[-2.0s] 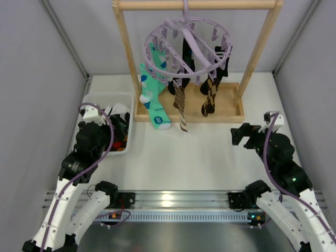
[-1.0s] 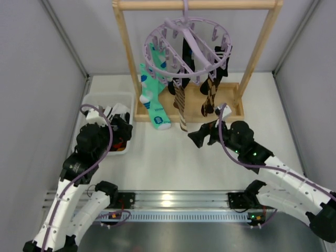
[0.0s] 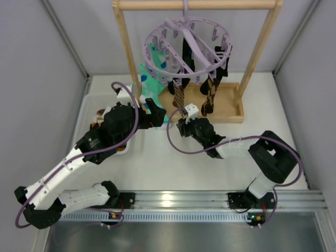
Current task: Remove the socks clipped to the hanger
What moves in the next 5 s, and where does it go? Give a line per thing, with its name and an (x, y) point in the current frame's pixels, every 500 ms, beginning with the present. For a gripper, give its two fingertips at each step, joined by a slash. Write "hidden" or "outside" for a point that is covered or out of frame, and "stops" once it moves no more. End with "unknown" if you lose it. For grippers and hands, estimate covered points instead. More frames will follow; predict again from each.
brown striped sock: (180, 102) (182, 107) (180, 110) (177, 114) (175, 117) (176, 127) (176, 137) (163, 129) (111, 112) (108, 120) (109, 121)
robot's left gripper: (145, 111)/(164, 110) (152, 89)/(173, 90) (162, 88)/(186, 92) (163, 84)/(184, 88) (167, 79)/(183, 81) (175, 79)/(181, 79) (163, 87)/(181, 90) (104, 111)/(125, 108) (90, 119)/(109, 116) (94, 120)/(114, 118) (112, 118)/(132, 118)
robot's right gripper: (177, 124)/(182, 120) (178, 125)/(178, 125) (174, 131)/(175, 131) (171, 133)/(171, 133) (168, 138)/(168, 138) (167, 140)/(167, 139) (172, 138)/(173, 138) (159, 123)/(159, 123) (105, 105)/(106, 104) (119, 119)/(131, 103) (183, 121)/(200, 108)

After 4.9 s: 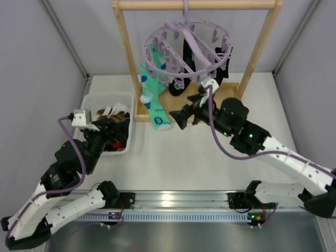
brown argyle sock: (210, 97) (210, 97) (210, 97) (210, 97) (211, 96) (202, 97) (197, 99) (195, 101) (195, 103) (186, 114) (172, 123)
robot's left gripper: (108, 118)/(129, 118) (133, 120)/(153, 122) (173, 134)/(191, 141) (201, 119)/(218, 129) (208, 105)/(211, 106) (196, 109)/(196, 109) (191, 112)/(192, 112) (191, 114)/(192, 114) (192, 114)/(192, 114) (186, 121)/(187, 122) (172, 119)/(173, 119)
robot's right gripper: (170, 111)/(187, 97) (211, 113)/(230, 108) (214, 99)/(231, 93) (220, 95)/(238, 89) (228, 102)/(247, 95) (203, 96)/(218, 90) (198, 82)/(214, 76) (189, 79)/(203, 74) (194, 75)/(201, 72) (195, 74)/(200, 72) (192, 86)/(209, 80)

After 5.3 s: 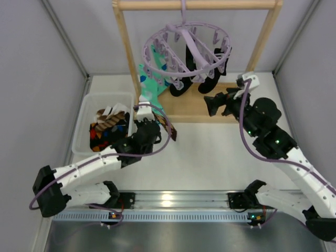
brown argyle sock: (163, 125) (111, 113) (106, 112) (104, 110) stops
robot's left gripper: (152, 119)/(153, 119) (105, 114)/(105, 114) (99, 115)/(106, 108) (101, 108)/(115, 96) (138, 107)/(153, 105) (141, 101)/(156, 102) (144, 97)/(159, 98) (147, 100)/(162, 101) (127, 110)/(141, 104) (117, 116)/(132, 108) (116, 114)/(133, 109)
robot's right gripper: (205, 96)/(226, 88) (221, 109)/(243, 103) (216, 116)/(236, 110) (210, 120)/(229, 113) (207, 126)/(223, 116) (203, 133)/(217, 118) (200, 137)/(212, 120) (194, 131)/(207, 117) (176, 119)/(190, 109) (156, 109)/(167, 98) (151, 101)/(153, 100)

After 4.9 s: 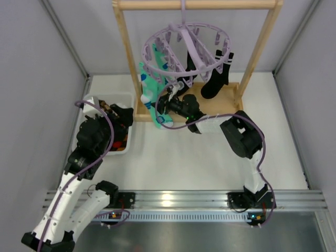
mint green patterned sock: (153, 98) (153, 99) (155, 103) (163, 104) (173, 115) (179, 119) (182, 122) (182, 122) (188, 133) (175, 135) (143, 122)
mint green patterned sock: (160, 72) (160, 72) (162, 76) (152, 79) (155, 86) (154, 86) (155, 88) stops
round purple clip hanger: (186, 51) (187, 52) (193, 51) (184, 52) (189, 50) (189, 50) (188, 50) (190, 48) (189, 49) stops
black sock with blue and grey marks: (186, 75) (186, 74) (188, 69) (181, 70) (177, 67) (175, 66) (170, 69) stops
black sock with white stripes: (218, 76) (218, 75) (217, 69) (211, 69) (201, 59) (199, 61) (196, 57) (195, 56) (199, 53) (202, 54) (200, 57)
robot's left gripper: (115, 114)/(132, 109) (118, 113)/(135, 111) (113, 111)/(131, 110) (116, 113)/(134, 113) (137, 116)/(153, 117) (156, 93)/(168, 99) (167, 76)/(176, 83) (178, 79)/(184, 84) (174, 75)/(175, 76) (147, 91)/(160, 93) (92, 123)/(112, 115)
robot's right gripper: (150, 104)/(154, 100) (149, 103)/(152, 100) (150, 104)/(150, 103) (165, 110)/(165, 110) (173, 117)/(173, 117) (180, 123)/(180, 123) (182, 128)/(182, 128) (182, 129)/(182, 128) (190, 130)/(190, 129) (186, 126)/(186, 126) (145, 115)/(145, 115)

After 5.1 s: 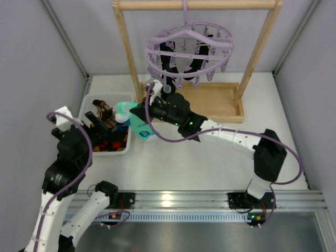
mint green patterned sock: (134, 119) (105, 119) (101, 120) stops
mint green patterned sock: (154, 89) (155, 89) (155, 89) (155, 89) (155, 89) (157, 91) (167, 102) (176, 113) (178, 115) (179, 117) (179, 122)
black sock with blue and grey marks: (168, 69) (167, 70) (167, 71) (167, 71) (167, 71) (165, 70) (159, 74) (153, 80) (153, 82) stops
black sock with white stripes: (199, 58) (199, 57) (198, 57) (199, 58) (200, 60) (197, 59) (188, 58) (179, 58) (175, 57) stops
robot's left gripper: (78, 128)/(99, 118) (70, 143)/(90, 131) (83, 139)/(103, 131) (101, 133)/(121, 129) (105, 132)/(125, 129) (107, 132)/(126, 130) (129, 111)/(145, 114) (149, 87)/(162, 88) (161, 79)/(171, 80) (172, 79)/(181, 80) (178, 78)/(180, 79)
robot's right gripper: (130, 111)/(131, 110) (94, 112)/(104, 101) (136, 122)/(149, 106) (167, 114)/(181, 106) (148, 106)/(161, 97) (158, 107)/(158, 107) (167, 114)/(167, 114) (176, 128)/(176, 127) (177, 134)/(177, 134) (176, 134)/(176, 134) (177, 137)/(177, 136)

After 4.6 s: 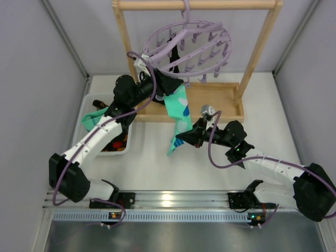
mint green patterned sock: (178, 117) (180, 124) (185, 134) (147, 119) (117, 118) (107, 125) (108, 126) (108, 123) stops
black sock with blue and grey marks: (155, 83) (156, 83) (154, 88) (153, 86) (154, 84) (155, 83) (156, 80) (158, 77) (161, 75) stops
black sock with white stripes: (174, 57) (174, 56) (171, 60) (171, 60) (174, 60) (179, 61) (184, 61) (189, 61) stops
robot's left gripper: (176, 79)/(183, 80) (178, 78)/(180, 79) (148, 98)/(164, 99) (97, 132)/(118, 126) (68, 146)/(85, 133) (71, 145)/(88, 132) (72, 145)/(89, 132) (116, 129)/(134, 125) (148, 114)/(164, 113) (151, 101)/(167, 99) (152, 95)/(167, 94)
robot's right gripper: (176, 134)/(176, 134) (177, 138)/(177, 138) (180, 134)/(180, 133) (151, 115)/(151, 115) (95, 118)/(96, 118) (105, 146)/(113, 137) (113, 130)/(123, 115) (171, 131)/(186, 122) (204, 118)/(221, 113) (204, 125)/(219, 117) (200, 128)/(213, 118)

